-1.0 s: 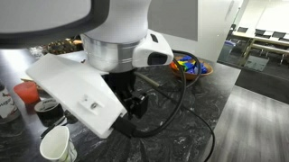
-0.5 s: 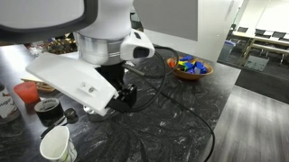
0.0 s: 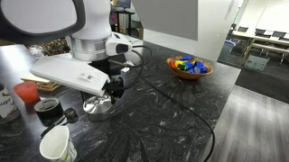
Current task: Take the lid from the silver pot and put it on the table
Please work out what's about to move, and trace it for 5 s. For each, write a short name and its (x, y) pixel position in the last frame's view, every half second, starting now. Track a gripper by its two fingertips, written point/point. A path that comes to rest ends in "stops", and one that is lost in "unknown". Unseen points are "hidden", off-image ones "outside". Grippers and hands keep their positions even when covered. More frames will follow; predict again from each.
silver pot lid: (98, 105) (98, 105) (98, 105) (98, 105) (98, 105) (99, 104) (100, 104) (101, 102) (108, 99) (120, 114) (112, 133)
black robot gripper: (112, 102)/(89, 95) (110, 102)/(87, 95) (107, 102)/(86, 97) (112, 106)/(93, 99) (108, 107)/(92, 100) (104, 107)/(92, 101) (100, 104)/(96, 101) (101, 101)/(98, 99) (107, 98)/(104, 95) (119, 112)/(116, 110) (113, 131)/(109, 128)

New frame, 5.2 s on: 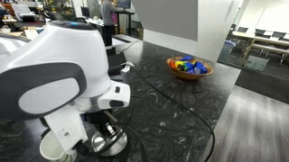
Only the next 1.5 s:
black robot gripper: (110, 138)/(106, 136) (110, 141)/(105, 139) (112, 142)/(103, 137) (116, 143)/(98, 133)

